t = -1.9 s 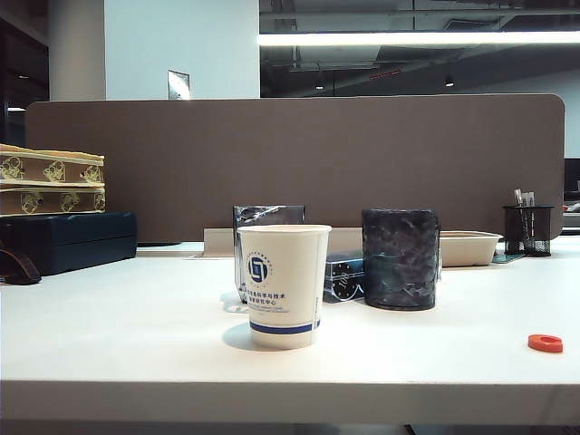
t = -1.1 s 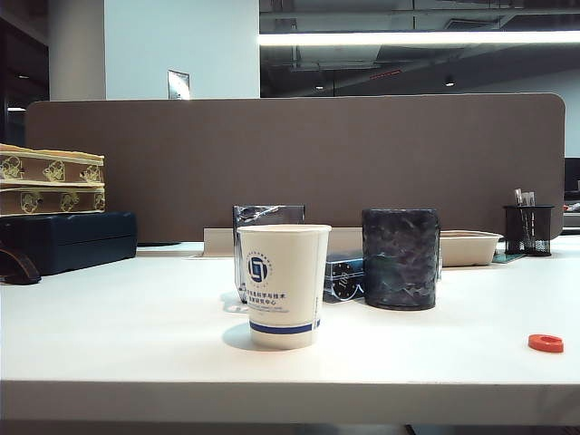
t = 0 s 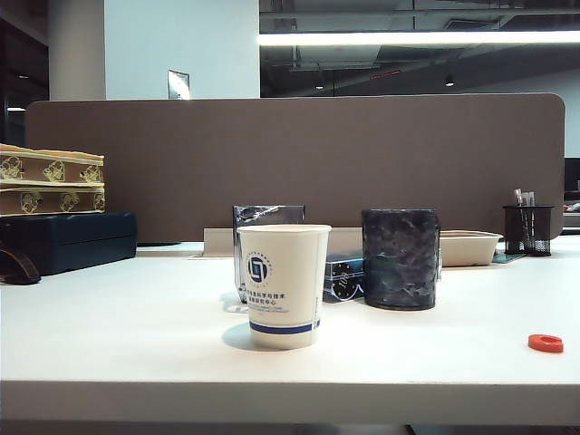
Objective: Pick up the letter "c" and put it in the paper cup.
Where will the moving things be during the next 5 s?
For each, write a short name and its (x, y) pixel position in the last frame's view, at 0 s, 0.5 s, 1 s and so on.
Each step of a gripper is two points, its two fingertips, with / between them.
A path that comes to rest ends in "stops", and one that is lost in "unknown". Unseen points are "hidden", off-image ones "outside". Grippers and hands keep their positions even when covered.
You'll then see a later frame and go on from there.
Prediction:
robot's right gripper: outside outside outside (556, 254)/outside (531, 266)/(571, 259) (533, 298)/(575, 290) (525, 298)/(567, 292) (527, 297)/(571, 293) (535, 325)/(577, 316) (532, 346)/(572, 335) (531, 342)/(572, 330)

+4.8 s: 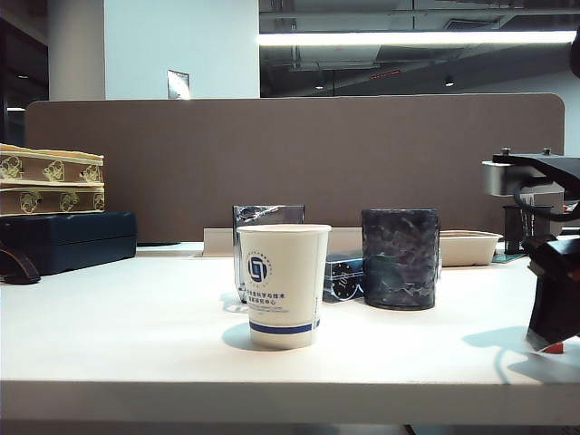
robot's right gripper: (528, 342)/(569, 332) (513, 343)/(554, 333) (519, 343)/(560, 333) (526, 343)/(558, 334) (529, 342)/(555, 335) (531, 334)/(556, 327) (527, 326)/(547, 320) (523, 328)/(558, 316) (536, 341)/(571, 328) (539, 343)/(574, 330) (526, 345)/(568, 333)

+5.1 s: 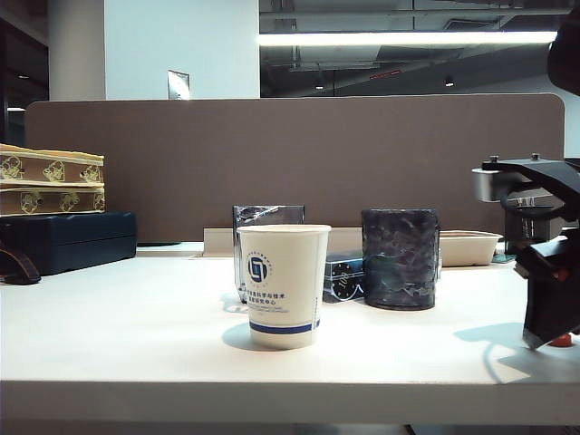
red letter c: (553, 338) (553, 338) (555, 338) (564, 337) (570, 335) stops
robot's right gripper: (526, 345)/(568, 333) (534, 344)/(578, 328) (534, 342)/outside (556, 339)/outside (549, 341)/outside (544, 338)/outside (543, 338)/outside (547, 345)/outside (557, 349)/outside (565, 349)/outside (560, 346)/outside

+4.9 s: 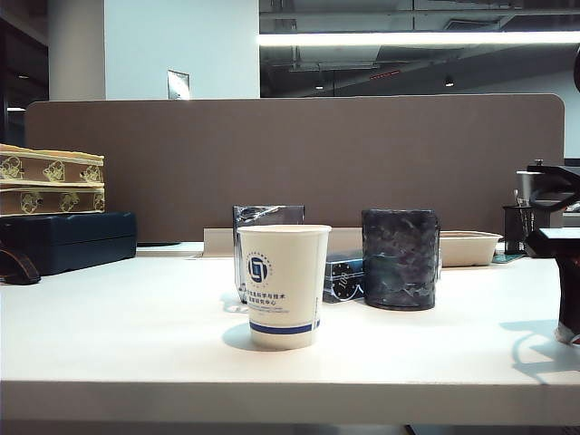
robot's right gripper: (565, 348)/outside (537, 347)/(576, 348) (544, 351)/outside (550, 351)/outside (556, 348)/outside (557, 344)/outside (556, 337)/outside (555, 324)/outside (550, 319)/outside (547, 331)/outside (548, 333)/outside

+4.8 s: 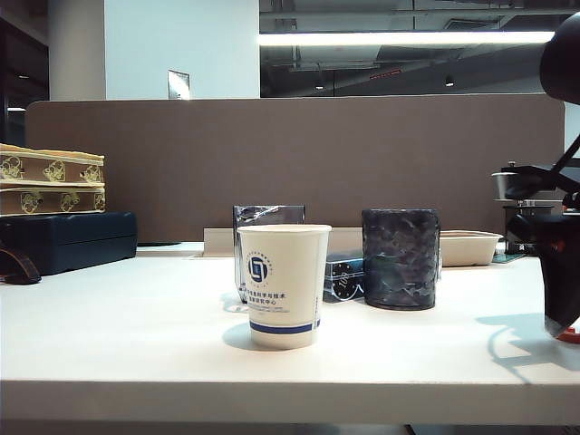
red letter c: (570, 335) (570, 335) (570, 335) (570, 335) (570, 335) (570, 335) (570, 335) (569, 335) (568, 335) (548, 303) (515, 258)
robot's right gripper: (547, 332)/outside (549, 333)/outside (538, 337)/(576, 336) (538, 335)/(577, 334) (543, 324)/outside (546, 334)/outside (551, 333)/outside (546, 337)/(578, 335) (548, 337)/(572, 335) (536, 309)/(559, 309) (495, 261)/(517, 264)

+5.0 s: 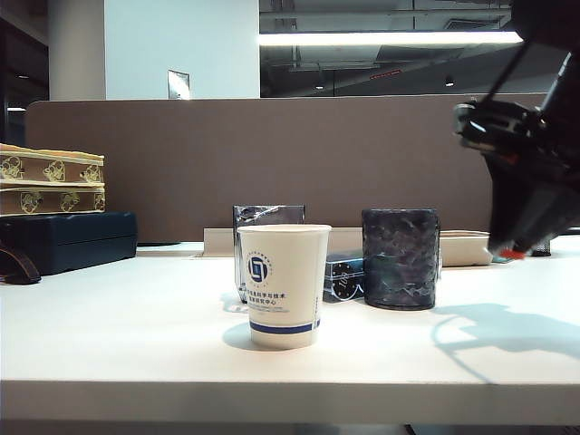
red letter c: (510, 253) (463, 200) (401, 166) (360, 157) hidden hidden hidden hidden hidden hidden hidden
robot's right gripper: (490, 255)/(512, 258) (438, 193)/(458, 198) (378, 151)/(397, 158) (312, 153)/(332, 162) (269, 180)/(291, 190) (269, 114)/(292, 128) (306, 33)/(321, 42) outside outside stops

